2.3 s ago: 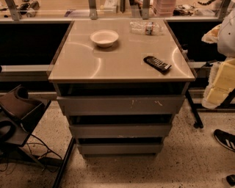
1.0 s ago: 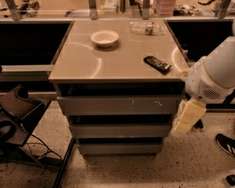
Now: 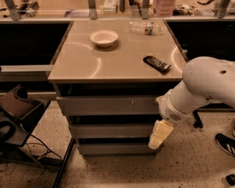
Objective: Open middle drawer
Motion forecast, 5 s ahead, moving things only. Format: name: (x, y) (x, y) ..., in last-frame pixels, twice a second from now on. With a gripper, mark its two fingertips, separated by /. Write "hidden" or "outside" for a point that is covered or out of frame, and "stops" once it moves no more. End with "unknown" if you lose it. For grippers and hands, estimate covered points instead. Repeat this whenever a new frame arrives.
robot gripper: (152, 147)/(157, 100) (142, 153)/(148, 107) (133, 159)/(138, 115) (130, 159)/(132, 117) (131, 160)/(134, 119) (137, 161)/(141, 122) (139, 162)/(142, 124) (137, 160)/(140, 123) (134, 153)/(138, 119) (135, 153)/(139, 120) (137, 153)/(142, 122)

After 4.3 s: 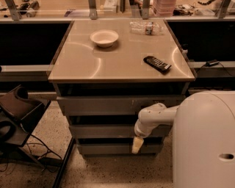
gray drawer: (120, 117) (121, 118) (121, 119) (121, 119) (121, 120) (121, 125) (121, 126) (121, 125) (121, 126) (121, 128) (121, 129)
robot gripper: (134, 152)/(138, 119) (136, 153)/(141, 121) (137, 152)/(141, 122) (136, 147)/(140, 125) (138, 139)/(140, 130) (139, 144)/(141, 132) (139, 144)/(141, 132) (139, 144)/(141, 132) (138, 145)/(141, 134) (139, 148)/(141, 136) (139, 150)/(141, 139)

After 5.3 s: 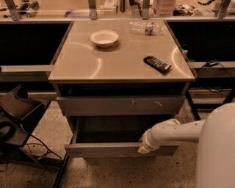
gray drawer: (121, 130) (122, 133) (122, 133) (122, 134) (122, 134) (122, 135) (122, 135) (122, 135) (122, 136) (122, 138) (122, 139)
robot gripper: (139, 151)/(141, 140) (141, 156)/(142, 144) (141, 157)/(142, 145) (142, 157)/(143, 146) (143, 158)/(144, 146) (144, 157)/(145, 147) (148, 156)/(149, 149) (149, 156)/(149, 149) (149, 157)/(150, 150) (151, 160)/(152, 153) (153, 162)/(154, 156)

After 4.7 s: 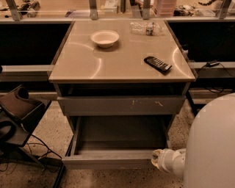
robot gripper: (152, 161)/(153, 154) (153, 163)/(154, 157) (154, 165)/(155, 160) (155, 170)/(156, 166) (157, 178)/(158, 174) (156, 177)/(157, 173) (157, 182)/(161, 165) (157, 187)/(164, 154) (150, 187)/(159, 149) (144, 187)/(152, 146) (143, 185)/(151, 147)

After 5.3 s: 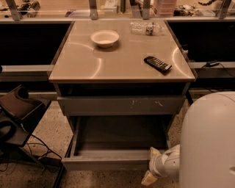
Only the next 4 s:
gray drawer: (122, 139) (122, 141) (122, 143) (122, 144) (122, 146) (122, 148) stops
robot gripper: (143, 183)/(151, 148) (144, 178)/(151, 153) (146, 173)/(150, 158) (147, 174)/(150, 160) (148, 177)/(151, 162) (149, 180)/(152, 165) (150, 181)/(153, 166) stops

